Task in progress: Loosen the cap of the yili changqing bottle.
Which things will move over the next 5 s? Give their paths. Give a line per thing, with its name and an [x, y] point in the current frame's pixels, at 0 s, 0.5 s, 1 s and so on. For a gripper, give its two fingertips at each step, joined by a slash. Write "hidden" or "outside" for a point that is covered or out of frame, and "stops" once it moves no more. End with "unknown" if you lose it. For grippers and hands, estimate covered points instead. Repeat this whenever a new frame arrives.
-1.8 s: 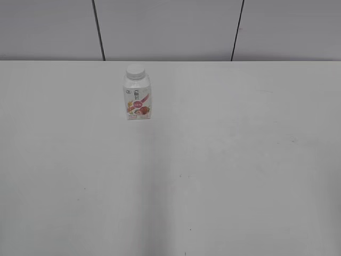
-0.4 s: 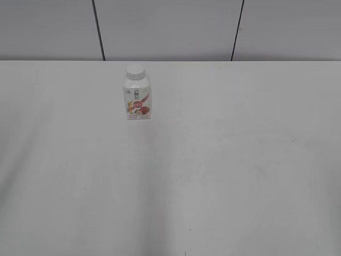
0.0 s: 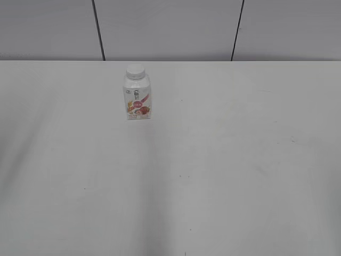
white yogurt bottle: [137, 96] [137, 96] [137, 96] [137, 96] [137, 96] [137, 96] [137, 96] [138, 97] [140, 98] [147, 107] [161, 121]
white bottle cap: [135, 71] [135, 71] [135, 71] [135, 71] [135, 71] [135, 71] [135, 71] [136, 72] [137, 73] [146, 79] [160, 93]
robot's left gripper: outside outside [27, 68]/[55, 78] [83, 83]/[102, 98] [115, 88]/[124, 103] [123, 93]/[129, 108] [133, 94]/[139, 110] [142, 91]/[147, 105] [144, 94]/[149, 105] [148, 97]/[152, 109] [168, 117]/[173, 133]

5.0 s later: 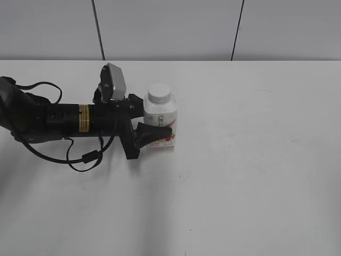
white yogurt bottle: [160, 121] [164, 129] [167, 137] [168, 139] stops
white bottle cap: [159, 92] [163, 102] [167, 112] [168, 114] [168, 115] stops
robot's left gripper: [167, 116]/[172, 131] [172, 130]/[176, 146] [174, 133]/[177, 149] [175, 136]/[177, 153] stops
robot's right gripper: outside outside outside outside outside outside outside [340, 106]/outside [251, 80]/[280, 86] [182, 81]/[209, 86] [157, 98]/[183, 101]

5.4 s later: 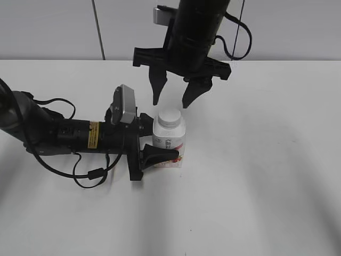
robot's right gripper: [156, 103]/[182, 106] [155, 117]/[180, 119] [157, 119]/[179, 120] [158, 121]/[178, 117] [163, 125]/[174, 114] [168, 127]/[170, 112] [168, 127]/[169, 112] [165, 132]/[167, 111] [161, 105]/[179, 89] [155, 97]/[187, 95] [148, 106]/[181, 109]

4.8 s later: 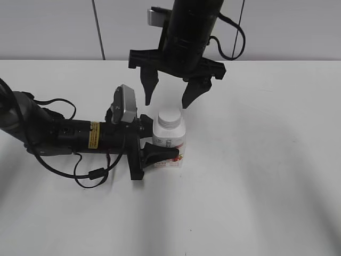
robot's right gripper: [149, 102]/[182, 105] [152, 105]/[184, 108] [150, 115]/[182, 119] [154, 116]/[180, 118] [158, 116]/[180, 117] [161, 120]/[178, 113] [166, 123]/[173, 110] [169, 124]/[170, 109] [169, 124]/[170, 109] [169, 125]/[170, 108] [168, 126]/[172, 107]

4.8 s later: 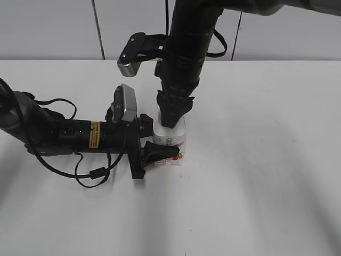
robot's right gripper: [168, 125]/[171, 108] [169, 122]/[173, 102] [163, 108]/[177, 91] [156, 100]/[184, 97] [154, 98]/[184, 99] [153, 109]/[183, 110] [153, 116]/[182, 117] [152, 112]/[179, 114] [158, 114]/[179, 114] [158, 115]/[177, 110] [165, 121]/[172, 107]

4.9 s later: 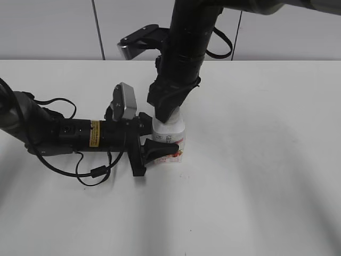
white bottle cap: [169, 111] [168, 106] [167, 101] [190, 95] [241, 89] [284, 89] [289, 115] [290, 141] [288, 145] stops
robot's right gripper: [163, 119]/[173, 107] [168, 121]/[169, 106] [167, 115]/[168, 100] [174, 99]/[178, 84] [221, 77]/[235, 71] [279, 88]/[297, 86] [283, 136]/[301, 135] [279, 140]/[296, 140] [278, 147]/[296, 147] [274, 146]/[300, 147] [270, 143]/[294, 145]

